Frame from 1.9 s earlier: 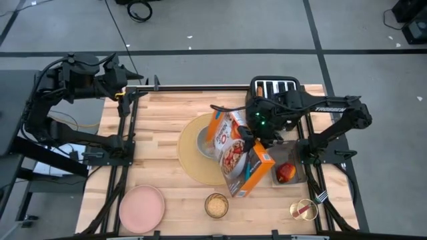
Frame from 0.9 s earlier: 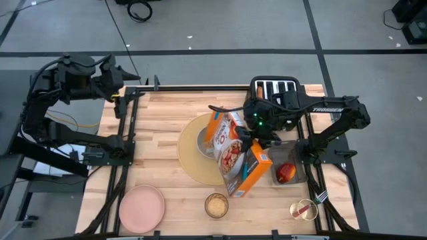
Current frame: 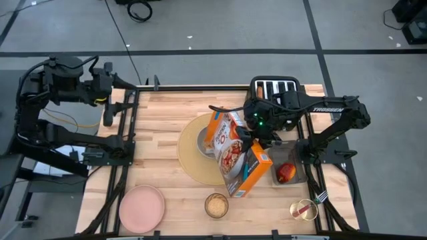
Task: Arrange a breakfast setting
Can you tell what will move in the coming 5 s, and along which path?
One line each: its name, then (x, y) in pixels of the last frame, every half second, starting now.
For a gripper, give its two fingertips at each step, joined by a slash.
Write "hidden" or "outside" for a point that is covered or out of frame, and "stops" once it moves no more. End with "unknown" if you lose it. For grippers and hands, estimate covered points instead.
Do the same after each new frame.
orange cereal box: (238, 153) (237, 153) (238, 154) (240, 155) (244, 152) (248, 150) stops
robot's left gripper: (139, 89)/(140, 104) (140, 102)/(137, 117) (139, 103)/(135, 118) (140, 103)/(135, 118) (140, 102)/(136, 117) (145, 96)/(141, 111) (166, 94)/(163, 107) (172, 98)/(168, 112) (173, 103)/(169, 118) stops
robot's right gripper: (242, 154)/(252, 155) (242, 154)/(252, 155) (241, 156)/(251, 157) (244, 158)/(254, 158) (250, 157)/(259, 156) (259, 160)/(267, 156) (261, 163)/(269, 158) (261, 164)/(269, 159) (257, 159)/(265, 155) stops

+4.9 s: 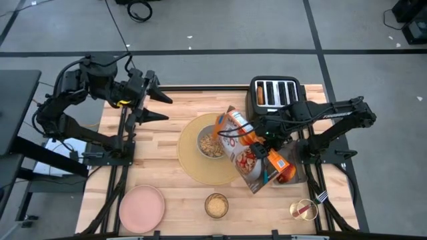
orange cereal box: (248, 150) (250, 152) (250, 149) (248, 146) (244, 145) (242, 147) (238, 146) (232, 131) (220, 125) (216, 123) (215, 123)
robot's left gripper: (173, 103)/(168, 118) (173, 104)/(168, 118) (173, 101)/(169, 116) (170, 91)/(166, 106) (170, 91)/(165, 104) (177, 76)/(173, 90) (207, 98)/(203, 112) (196, 97)/(189, 113) (202, 113)/(197, 127) (205, 118)/(204, 129) (201, 119)/(201, 120)
robot's right gripper: (258, 159)/(266, 155) (258, 161)/(266, 157) (261, 161)/(268, 156) (262, 160)/(267, 152) (262, 162)/(266, 154) (258, 171)/(262, 162) (254, 165)/(258, 155) (242, 149)/(248, 137) (231, 143)/(235, 132) (228, 141)/(231, 130) (227, 140)/(231, 126)

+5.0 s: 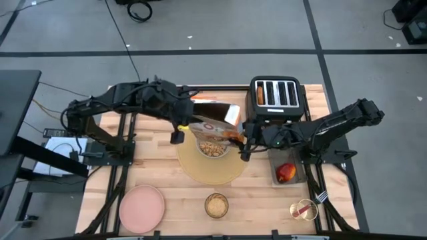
orange cereal box: (215, 123) (187, 97) (148, 76) (146, 86) stops
robot's left gripper: (201, 119)/(201, 120) (178, 96)/(178, 96) (145, 72)/(145, 72) (145, 85)/(145, 85) (143, 84)/(146, 86) (138, 72)/(147, 78) (150, 74)/(154, 82) (159, 119)/(155, 129) (149, 192)/(152, 201) (151, 216)/(157, 223) (156, 218)/(162, 224)
robot's right gripper: (227, 140)/(231, 126) (226, 136)/(232, 117) (228, 133)/(237, 116) (230, 133)/(239, 117) (229, 134)/(238, 118) (229, 135)/(238, 119) (240, 111)/(253, 104) (243, 109)/(257, 102) (243, 110)/(256, 101) (244, 119)/(255, 106) (248, 139)/(255, 126)

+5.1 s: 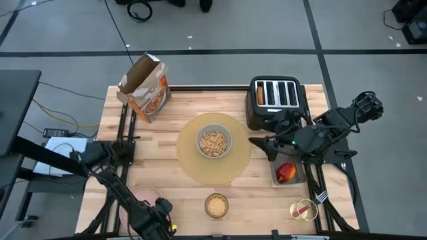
pink plate: (142, 209) (146, 204) (156, 187) (183, 173) (189, 167) stops
robot's left gripper: (157, 218)/(163, 224) (160, 221)/(162, 223) (158, 206)/(158, 206) (178, 186)/(177, 187) (179, 187)/(179, 188) (178, 183)/(178, 185) (178, 183)/(178, 185) (170, 179)/(170, 182) (165, 173)/(166, 175) (164, 171)/(165, 173) (171, 165)/(173, 167)
robot's right gripper: (248, 138)/(255, 126) (247, 136)/(253, 122) (251, 128)/(257, 113) (253, 130)/(258, 115) (256, 138)/(259, 123) (244, 154)/(244, 136) (239, 151)/(238, 134) (240, 139)/(234, 126) (240, 137)/(231, 126) (237, 140)/(228, 128) (241, 117)/(245, 103)

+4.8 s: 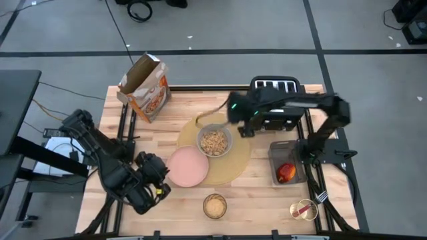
slice of toast: hidden (260, 96) (260, 96) (260, 96) (260, 96) (260, 96) (260, 96) (260, 95) (250, 104) (234, 116) (212, 124)
robot's left gripper: (168, 168)/(169, 170) (186, 171)/(189, 173) (186, 163)/(190, 167) (181, 175)/(184, 180) (178, 182)/(181, 187) (183, 178)/(185, 183) (183, 176)/(184, 181) (184, 174)/(185, 179) (190, 148)/(192, 154) (202, 133)/(203, 142) (204, 131)/(203, 141)
robot's right gripper: (238, 129)/(236, 114) (256, 93)/(269, 87) (254, 95)/(267, 90) (253, 95)/(266, 90) (253, 96)/(265, 91) (258, 96)/(270, 93) (259, 97)/(266, 96) (264, 88)/(266, 88) (266, 77)/(268, 76) (239, 121)/(239, 119) (215, 121)/(214, 119)

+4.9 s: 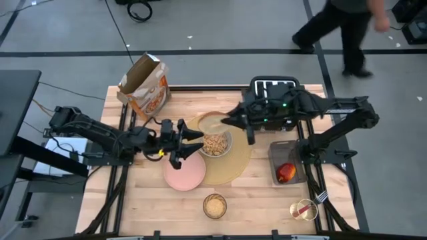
slice of toast: (214, 123) (207, 126) (199, 129) (187, 159) (183, 169) (184, 170) (187, 174) (188, 175) (187, 174) (186, 172) (185, 170)
robot's left gripper: (205, 134)/(204, 144) (204, 124)/(204, 131) (203, 130)/(203, 133) (181, 163)/(182, 165) (183, 170)/(184, 171) (180, 170)/(184, 172) (177, 169)/(182, 173) (187, 173)/(191, 176) (186, 172)/(189, 176) (184, 168)/(188, 172) (176, 159)/(180, 163)
robot's right gripper: (220, 121)/(220, 120) (208, 124)/(208, 122) (209, 127)/(208, 122) (219, 128)/(218, 116) (219, 138)/(218, 126) (220, 142)/(220, 130) stops

